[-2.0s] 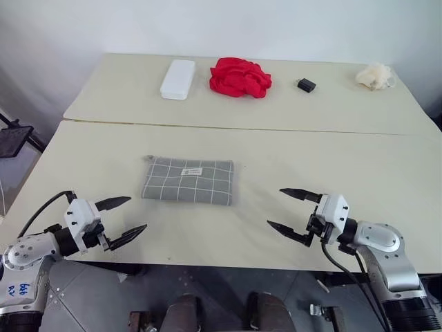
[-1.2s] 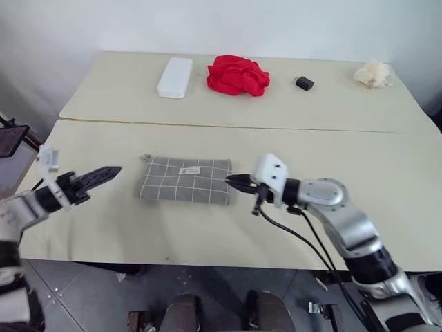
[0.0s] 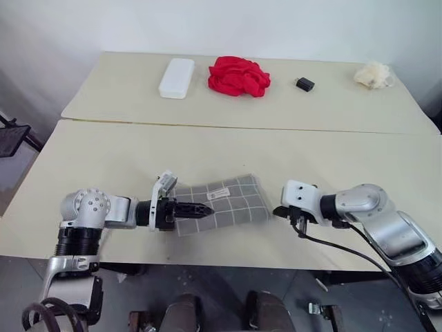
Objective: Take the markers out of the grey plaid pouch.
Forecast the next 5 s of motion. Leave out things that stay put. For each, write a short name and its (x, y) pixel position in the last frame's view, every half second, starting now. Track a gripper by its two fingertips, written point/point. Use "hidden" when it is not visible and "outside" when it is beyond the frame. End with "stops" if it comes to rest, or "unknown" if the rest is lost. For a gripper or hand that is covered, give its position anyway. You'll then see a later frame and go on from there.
grey plaid pouch: (220, 205) (217, 199) (216, 199) (214, 200) (215, 198) (196, 157) (222, 151) (227, 161) stops
left gripper: (214, 211)/(208, 213) (206, 192)/(200, 196) (204, 193)/(198, 197) (197, 195)/(191, 199) (192, 199)/(189, 201) (178, 169)/(176, 172) (195, 161)/(196, 163) (202, 173)/(203, 176) stops
right gripper: (274, 210)/(273, 212) (249, 181)/(249, 183) (215, 203)/(215, 205) (220, 215)/(219, 217) (222, 215)/(221, 217) (251, 208)/(249, 223) (258, 169)/(251, 195) (220, 161)/(203, 174) (213, 166)/(198, 175) (211, 160)/(209, 162) (212, 158)/(210, 160)

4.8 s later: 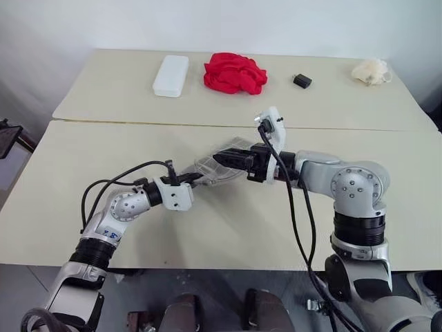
grey plaid pouch: (227, 160) (227, 161) (227, 162) (245, 180) (251, 187) (239, 174) (226, 167) (227, 176) (242, 182) (254, 190) (258, 195)
left gripper: (203, 174)/(204, 177) (203, 175)/(204, 177) (203, 175)/(204, 178) (214, 189)/(214, 192) (218, 192)/(218, 194) (207, 177)/(207, 179) (195, 171)/(195, 173) (196, 182)/(196, 185) (209, 192)/(209, 195) (220, 202)/(220, 204) (226, 203)/(226, 206)
right gripper: (213, 155)/(212, 157) (210, 163)/(208, 165) (206, 171)/(204, 173) (235, 150)/(233, 152) (252, 143)/(250, 146) (261, 141)/(259, 144) (283, 145)/(281, 148) (312, 159)/(309, 166) (329, 168)/(323, 181) (327, 166)/(323, 177) (286, 182)/(284, 187)

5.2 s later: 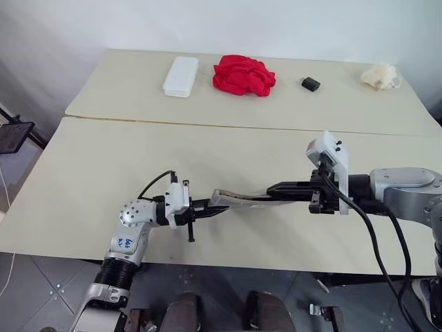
grey plaid pouch: (260, 197) (262, 195) (265, 195) (268, 198) (265, 191) (263, 188) (264, 188) (261, 189) (256, 185) (254, 194) (265, 201)
right gripper: (267, 189)/(266, 192) (273, 187)/(267, 194) (269, 194)/(265, 198) (253, 197)/(251, 200) (253, 193)/(251, 199) (256, 187)/(254, 198) (256, 186)/(254, 198) (248, 192)/(248, 200) (241, 191)/(241, 198) (240, 197)/(240, 203) (253, 202)/(253, 208)

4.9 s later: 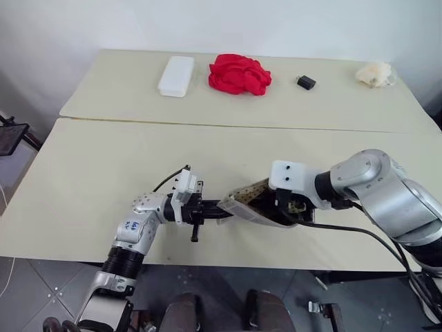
grey plaid pouch: (265, 202) (263, 197) (261, 192) (260, 188) (262, 187) (263, 190) (270, 198) (272, 202) (275, 205) (277, 208) (276, 210)
red and black marker: hidden hidden hidden hidden (254, 197) (299, 184) (356, 190) (360, 201) (365, 212) (368, 221) (368, 221)
green highlighter: hidden hidden hidden hidden hidden hidden (269, 208) (273, 211) (276, 215) (278, 217) hidden
left gripper: (235, 209)/(235, 212) (232, 203)/(232, 207) (230, 198)/(230, 201) (228, 197)/(228, 200) (228, 200)/(228, 203) (228, 203)/(228, 206) (231, 210)/(231, 212) (234, 211)/(234, 213) (237, 212)/(237, 214) stops
right gripper: (254, 203)/(254, 209) (248, 200)/(248, 205) (243, 196)/(243, 201) (240, 195)/(240, 199) (240, 194)/(239, 199) (286, 177)/(284, 183) (344, 178)/(340, 185) (324, 188)/(321, 194) (305, 198)/(302, 203) (289, 209)/(287, 214) (268, 211)/(267, 216)

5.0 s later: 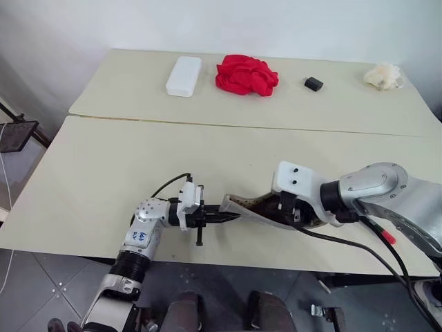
grey plaid pouch: (276, 210) (271, 210) (270, 204) (268, 198) (268, 203) (267, 199) (269, 201) (276, 203) (282, 205) (283, 205) (278, 208)
right gripper: (268, 211)/(267, 216) (258, 209)/(258, 218) (255, 206)/(255, 216) (251, 203)/(251, 213) (250, 206)/(250, 216) (250, 203)/(251, 215) (249, 202)/(251, 216) (253, 204)/(254, 215) (257, 206)/(257, 213) (260, 206)/(260, 212) (257, 210)/(257, 215)

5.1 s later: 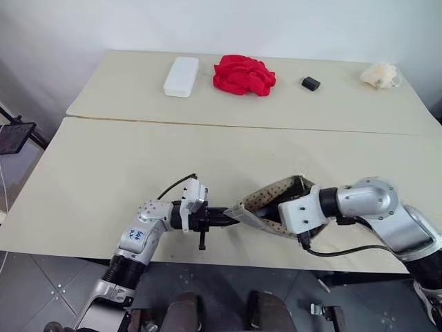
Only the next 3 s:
grey plaid pouch: (277, 208) (269, 203) (262, 197) (253, 191) (231, 183) (174, 167) (170, 169)
green highlighter: hidden hidden (285, 186) (324, 206) (347, 217) (346, 217) (342, 215)
left gripper: (241, 219)/(241, 221) (238, 214)/(238, 217) (234, 210)/(234, 212) (223, 203)/(223, 205) (201, 192)/(200, 194) (142, 179)/(145, 188) (106, 192)/(126, 214)
right gripper: (256, 211)/(256, 216) (261, 196)/(261, 203) (266, 181)/(267, 191) (309, 195)/(307, 202) (334, 195)/(326, 205) (321, 162)/(306, 192) (306, 178)/(293, 212)

